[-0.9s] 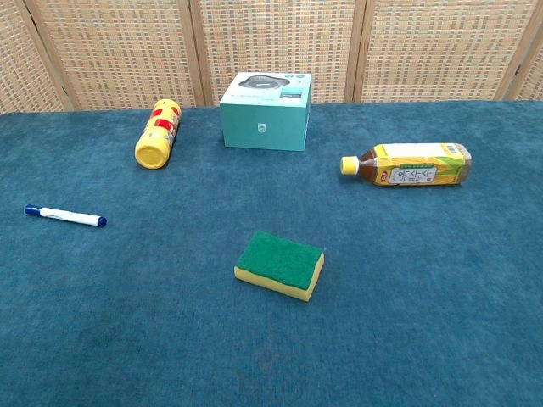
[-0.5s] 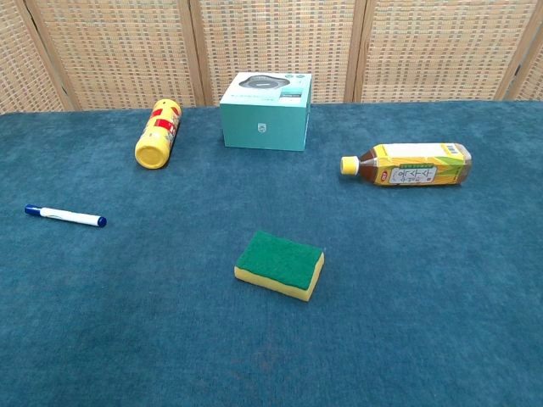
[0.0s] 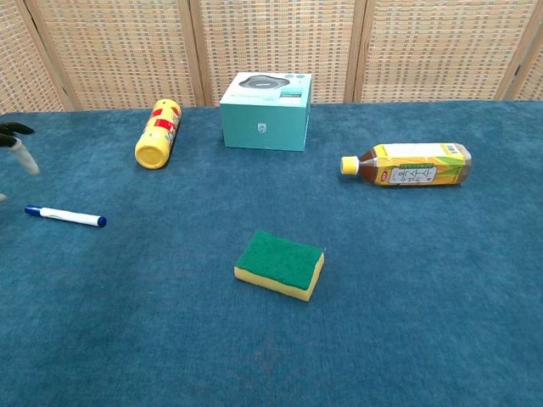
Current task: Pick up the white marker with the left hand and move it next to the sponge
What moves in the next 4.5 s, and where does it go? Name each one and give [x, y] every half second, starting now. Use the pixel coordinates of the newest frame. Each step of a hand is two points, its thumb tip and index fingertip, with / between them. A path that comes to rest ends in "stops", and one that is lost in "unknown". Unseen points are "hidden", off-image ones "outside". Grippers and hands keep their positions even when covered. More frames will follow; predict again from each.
white marker with blue cap: [65, 215] [65, 215] [65, 215] [69, 215] [73, 207] [115, 205] [189, 228] [216, 242] stops
left robot hand: [4, 198]/[36, 172] [48, 215]/[68, 203] [62, 218]/[77, 208] [73, 221]/[80, 211] [78, 212]/[85, 204] [117, 212]/[127, 204] [191, 237]/[200, 230] [217, 248]/[224, 240] [184, 228]/[236, 153] [0, 127]/[14, 56]

